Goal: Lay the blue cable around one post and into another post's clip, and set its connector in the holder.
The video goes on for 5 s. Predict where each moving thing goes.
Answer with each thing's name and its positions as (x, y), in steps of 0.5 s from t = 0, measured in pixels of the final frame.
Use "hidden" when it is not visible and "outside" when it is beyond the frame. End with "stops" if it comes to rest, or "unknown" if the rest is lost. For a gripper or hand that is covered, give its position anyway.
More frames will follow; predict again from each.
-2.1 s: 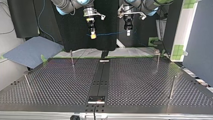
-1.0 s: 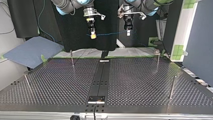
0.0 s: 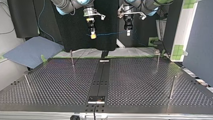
blue cable: (121, 32) (121, 32) (121, 32) (121, 32) (121, 31) (122, 31) (122, 31) (123, 33) (125, 38) (126, 43) (129, 47)
robot's left gripper: (128, 35) (128, 35) (128, 35) (128, 35) (128, 33) (128, 33) (128, 33) (125, 36) (127, 42) (133, 46) (144, 51)
robot's right gripper: (94, 36) (94, 36) (94, 36) (94, 36) (94, 36) (99, 34) (101, 32) (100, 39) (97, 45) (93, 50) (94, 53)

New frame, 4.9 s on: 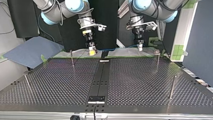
blue cable: (128, 47) (136, 50) (143, 56) (149, 64) (155, 72) (160, 75) (165, 79) (167, 83) (164, 84) (160, 84) (155, 85)
robot's left gripper: (141, 50) (156, 52) (166, 59) (177, 67) (190, 77) (211, 90) (211, 96) (205, 98) (201, 97) (191, 94) (184, 92)
robot's right gripper: (93, 53) (96, 56) (103, 62) (108, 69) (111, 74) (120, 78) (125, 78) (127, 79) (127, 81) (123, 83) (118, 83)

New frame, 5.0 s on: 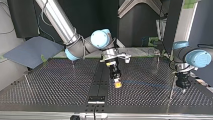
blue cable: (155, 85) (153, 85) (152, 84) (152, 85) (151, 85) (149, 84) (147, 82) (143, 80) (138, 77) (134, 75) (130, 73)
robot's left gripper: (184, 92) (181, 91) (178, 91) (178, 87) (177, 88) (178, 87) (176, 88) (176, 85) stops
robot's right gripper: (118, 83) (116, 82) (116, 81) (115, 81) (114, 81) (112, 78) (109, 72) (103, 68) (95, 63) (89, 57) (78, 53)

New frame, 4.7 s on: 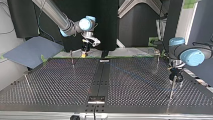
blue cable: (132, 74) (128, 72) (124, 70) (121, 67) (120, 65) (117, 65) (117, 63) (118, 61) (118, 60) (120, 60) (121, 59)
robot's right gripper: (85, 55) (73, 51) (66, 45) (63, 39) (55, 39) (49, 40) (53, 40) (56, 46) (52, 49) (56, 49) (59, 49)

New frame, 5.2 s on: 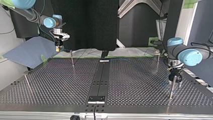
robot's left gripper: (176, 85) (174, 85) (173, 83) (179, 85) (179, 84) (178, 83) (171, 78) (170, 76) (172, 77) (176, 70) (181, 68)

